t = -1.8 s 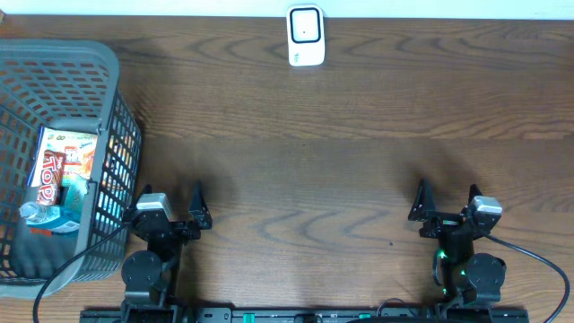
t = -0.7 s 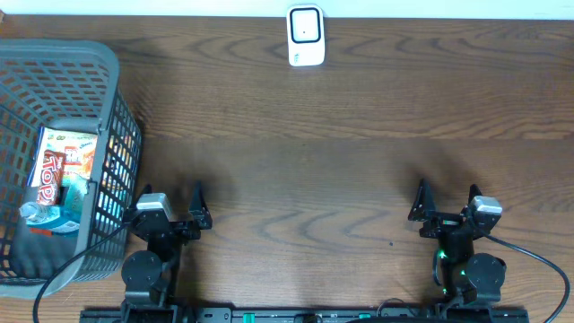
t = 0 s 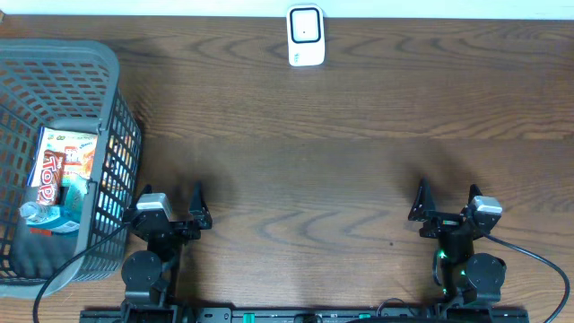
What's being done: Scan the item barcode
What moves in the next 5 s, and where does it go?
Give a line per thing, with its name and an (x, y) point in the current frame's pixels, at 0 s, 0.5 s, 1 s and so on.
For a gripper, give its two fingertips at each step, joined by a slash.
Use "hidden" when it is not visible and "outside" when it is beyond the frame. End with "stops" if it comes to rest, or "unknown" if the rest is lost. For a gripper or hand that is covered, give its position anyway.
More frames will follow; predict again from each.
robot's left gripper: (150, 186)/(195, 183) (150, 186)/(195, 183) (150, 186)/(195, 183) (150, 186)/(195, 183) (151, 186)/(197, 183) (167, 171)/(213, 181) (152, 167)/(207, 178) (67, 191)/(118, 157) (16, 215)/(43, 159) (32, 243)/(39, 192) (49, 226)/(53, 203)

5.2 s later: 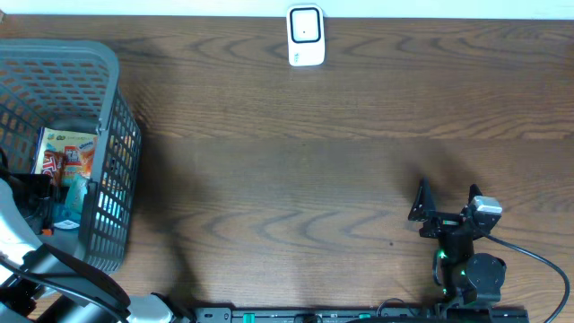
blue mouthwash bottle: (52, 217) (51, 188) (42, 141) (148, 145) (255, 149) (322, 152) (331, 154) (341, 156) stops
robot's left gripper: (50, 221)/(53, 208) (33, 199)/(35, 181) (45, 162)/(49, 145) (159, 148)/(167, 138) (286, 142)/(299, 137) (319, 151)/(332, 147) (307, 155)/(343, 145) (257, 161)/(293, 144) (224, 153)/(264, 135) (199, 150)/(243, 132) (130, 133)/(177, 107)

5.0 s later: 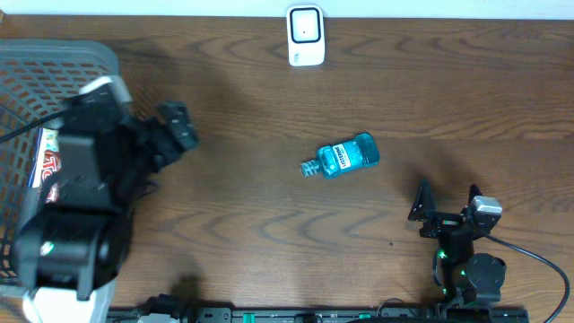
robot's left gripper: (130, 133)/(177, 107) (39, 209)/(70, 155) (48, 224)/(67, 172) (71, 220)/(89, 174) (83, 230)/(97, 184) (74, 238)/(85, 191) (73, 244)/(82, 197) (70, 246)/(80, 199) (72, 244)/(81, 198) (85, 236)/(94, 193) (94, 210)/(97, 202)

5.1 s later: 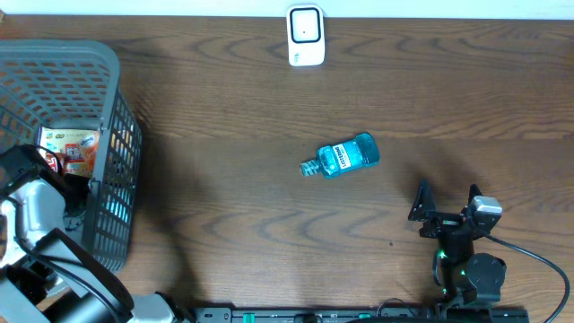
light teal wipes packet: hidden hidden (79, 205) hidden hidden hidden (55, 186) (51, 179) (46, 167) (160, 149) (220, 153)
robot's left gripper: (96, 206)/(97, 205) (76, 212)/(77, 210) (38, 233)/(45, 183) (91, 228)/(104, 186) (98, 216)/(103, 202) (82, 205)/(86, 189) (53, 197)/(56, 179) (48, 203)/(51, 185) (34, 183)/(36, 165) (160, 137)/(169, 127) (254, 149)/(270, 145)

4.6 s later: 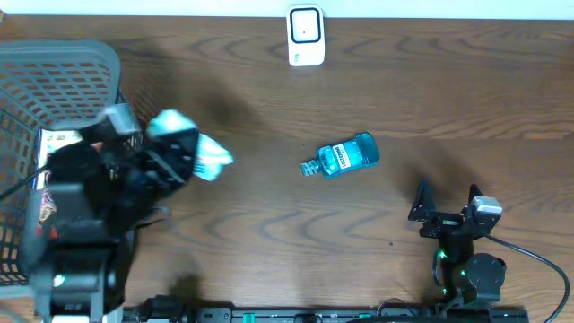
light teal wipes packet: (188, 145) (228, 155) (268, 164) stops
robot's left gripper: (187, 141)/(198, 133) (259, 152)/(275, 149) (248, 157)/(283, 151) (266, 151)/(268, 150) (266, 164)/(267, 164) (246, 141)/(279, 131) (88, 145)/(127, 106) (31, 222)/(21, 170) (62, 219)/(48, 178) (65, 221)/(49, 183) (59, 217)/(52, 201)

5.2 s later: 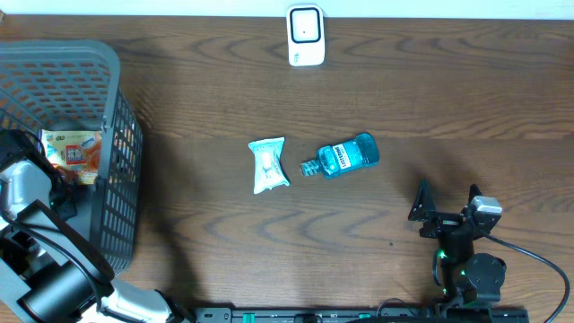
red Top candy bar: (52, 196) (53, 195) (54, 194) (54, 194) (18, 136) (220, 114) (256, 146) (277, 165) stops
robot's left gripper: (56, 213)/(55, 211) (54, 230)/(37, 190) (66, 237)/(49, 202) (58, 215)/(57, 214) (13, 145)/(12, 143) (218, 113)/(220, 112) (271, 158)/(272, 157) (250, 154)/(290, 141) (115, 127)/(167, 98) (16, 161)/(55, 117) (69, 168)/(103, 138)

